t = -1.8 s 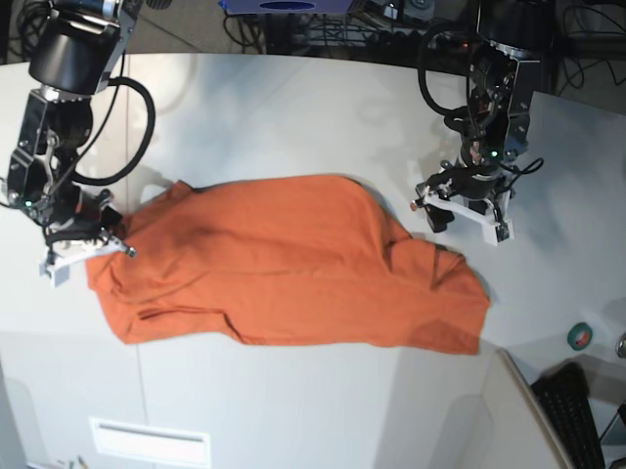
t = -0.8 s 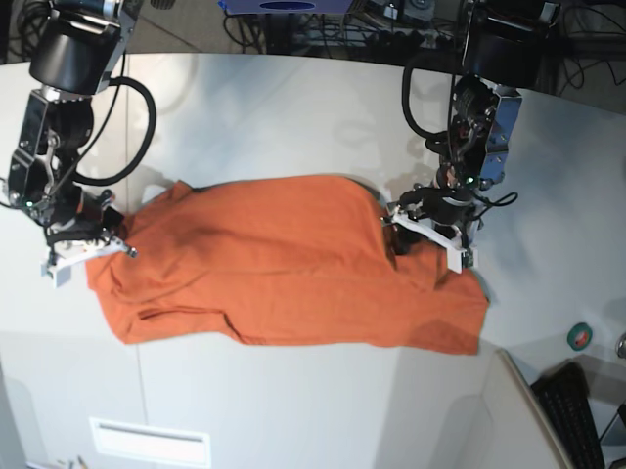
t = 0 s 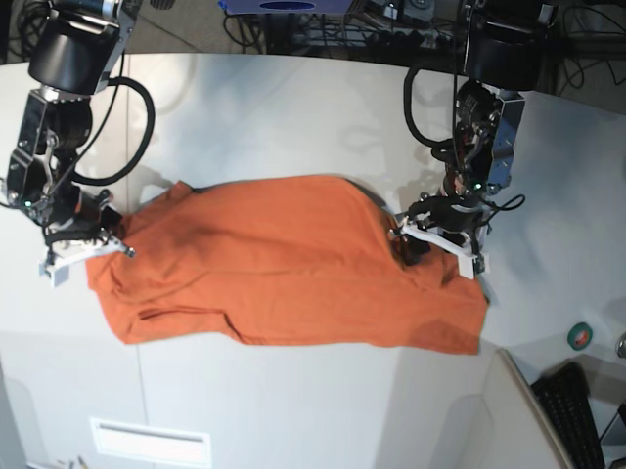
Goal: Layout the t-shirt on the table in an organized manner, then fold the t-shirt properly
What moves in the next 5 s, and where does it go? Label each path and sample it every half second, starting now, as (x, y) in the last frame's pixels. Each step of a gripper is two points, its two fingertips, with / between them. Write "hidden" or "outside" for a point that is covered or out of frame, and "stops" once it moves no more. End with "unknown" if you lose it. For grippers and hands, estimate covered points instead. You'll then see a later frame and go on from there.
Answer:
orange t-shirt: (284, 268) (285, 266) (287, 285) (256, 353) (234, 389) (250, 331) (259, 289) stops
robot's left gripper: (441, 250)/(408, 260) (425, 253)/(423, 253) (459, 243)/(457, 244) (440, 420)/(438, 421) outside (405, 263)/(403, 263) (470, 175)/(422, 181) (451, 185)/(445, 187) (471, 213)/(439, 219) (442, 218)/(412, 222) (427, 202)/(416, 203)
robot's right gripper: (113, 248)/(112, 247) (113, 249)/(112, 248) (102, 265)/(101, 264) (45, 395)/(44, 395) outside (65, 260)/(64, 260) (73, 204)/(72, 203) (70, 208)/(69, 208) (69, 211)/(69, 211) (69, 215)/(69, 214) (69, 218)/(69, 218)

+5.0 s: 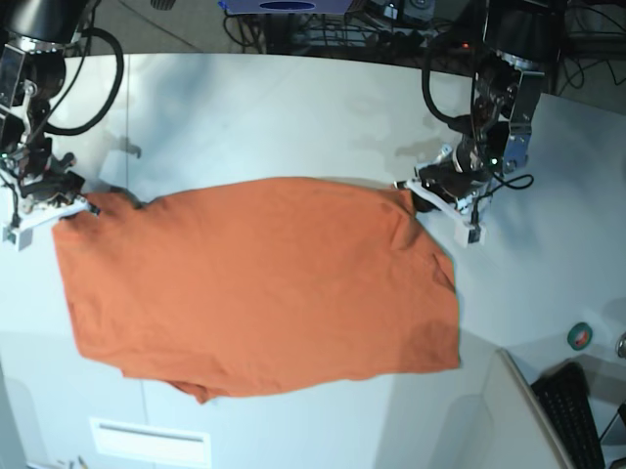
orange t-shirt: (256, 285) (270, 276) (269, 271) (267, 266) (266, 262) (264, 258) (265, 257) (265, 257) (279, 221) (281, 219) (282, 235)
robot's left gripper: (427, 202)/(416, 203) (462, 152)/(452, 154) (460, 158)/(459, 158) (491, 144)/(491, 144) (471, 139)/(435, 144) (469, 138)/(438, 145) (454, 144)/(434, 150) (443, 143)/(442, 144) (479, 128)/(477, 128) (479, 130)/(477, 130) (477, 170)/(476, 170)
robot's right gripper: (69, 218)/(69, 218) (69, 202)/(68, 201) (82, 171)/(81, 171) (81, 153)/(81, 152) (82, 153)/(81, 153) (81, 155)/(80, 154) (81, 158)/(80, 158) (81, 158)/(80, 158) (96, 108)/(95, 108) (101, 148)/(100, 147) (100, 199)/(100, 199)

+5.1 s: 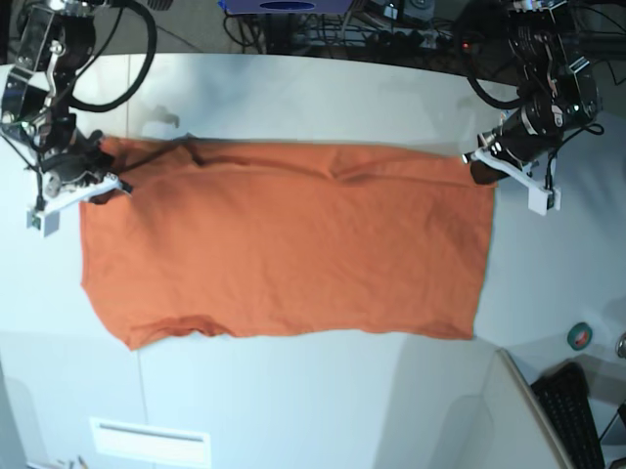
orange t-shirt: (282, 238) (282, 243) (282, 248) (282, 250) (282, 252) (282, 253) (283, 254) (285, 254) (288, 247) (293, 226) (293, 197)
robot's left gripper: (478, 179)/(476, 180) (470, 200)/(469, 201) (468, 213)/(466, 214) (475, 230)/(474, 231) (456, 235)/(455, 236) (466, 243)/(465, 243) (515, 249)/(479, 272) (467, 235)/(467, 235) (480, 196)/(479, 196) (486, 168)/(486, 168) (488, 150)/(488, 150)
robot's right gripper: (100, 205)/(100, 205) (106, 236)/(105, 235) (109, 256)/(108, 256) (125, 277)/(124, 276) (117, 271)/(116, 271) (120, 266)/(117, 264) (101, 265)/(81, 250) (112, 217)/(112, 217) (114, 186)/(114, 186) (110, 150)/(109, 150) (113, 114)/(113, 114)

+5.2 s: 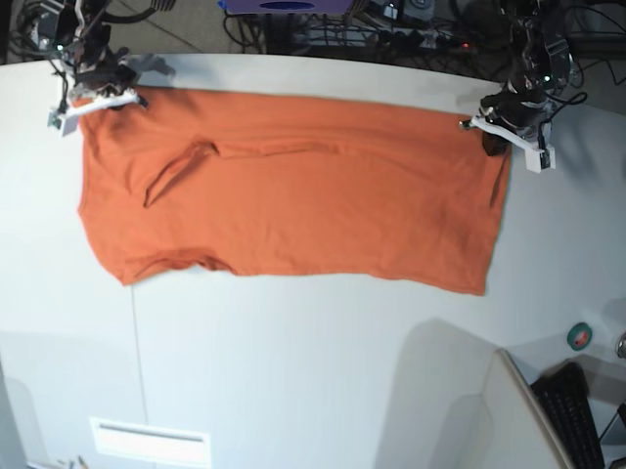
orange t-shirt: (293, 188) (294, 175) (294, 174) (294, 174) (294, 174) (294, 174) (294, 174) (294, 174) (294, 174) (295, 172) (295, 164)
robot's left gripper: (492, 146)/(492, 146) (497, 142)/(497, 142) (503, 178)/(503, 178) (535, 222)/(512, 226) (541, 205)/(505, 213) (536, 219)/(502, 229) (511, 274)/(476, 284) (495, 279)/(460, 287) (476, 282)/(461, 285) (470, 280)/(468, 281) (476, 262)/(474, 262)
robot's right gripper: (115, 100)/(115, 100) (108, 98)/(107, 98) (98, 207)/(98, 207) (101, 295)/(80, 279) (123, 298)/(98, 284) (147, 279)/(123, 266) (136, 268)/(135, 267) (137, 268)/(135, 267) (136, 268)/(135, 267) (131, 277)/(129, 276) (128, 271)/(126, 270)

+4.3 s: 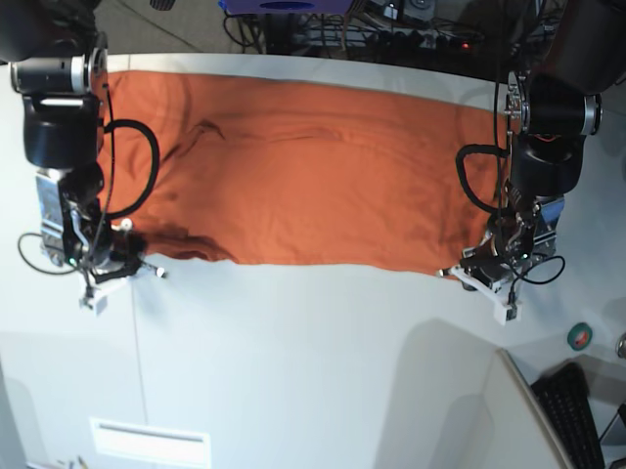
orange t-shirt: (294, 174) (295, 167) (295, 160) (294, 151) (292, 142) (291, 136) (291, 134) (291, 132) (291, 132) (290, 138) (284, 169)
robot's left gripper: (468, 282)/(466, 282) (475, 269)/(473, 270) (477, 251)/(475, 251) (492, 227)/(490, 227) (486, 192)/(483, 191) (490, 182)/(487, 181) (488, 180)/(485, 179) (488, 174)/(486, 173) (524, 167)/(483, 155) (478, 163)/(478, 163) (479, 192)/(479, 192)
robot's right gripper: (134, 267)/(133, 266) (129, 275)/(127, 274) (107, 256)/(105, 255) (107, 223)/(105, 223) (108, 182)/(106, 181) (113, 160)/(111, 160) (115, 157)/(114, 156) (117, 149)/(115, 149) (127, 143)/(104, 135) (113, 181)/(112, 180) (116, 184)/(116, 184)

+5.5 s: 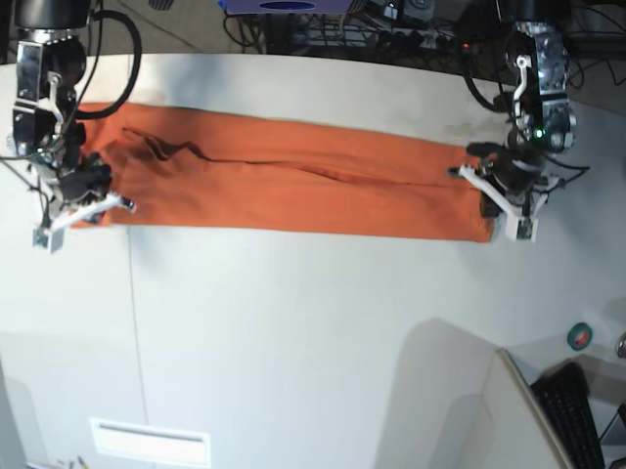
orange t-shirt: (279, 175) (279, 175) (282, 175) (285, 175) (282, 175) (255, 173) (245, 172) (241, 172) stops
robot's left gripper: (485, 209)/(485, 209) (549, 194)/(513, 212) (507, 203)/(472, 221) (487, 208)/(485, 210) (489, 210)/(485, 210) (366, 198)/(362, 197) (304, 198)/(300, 197) (297, 199)/(293, 198) (297, 199)/(293, 198) (280, 199)/(251, 189) (334, 196)/(322, 194)
robot's right gripper: (93, 226)/(93, 225) (94, 214)/(93, 214) stops

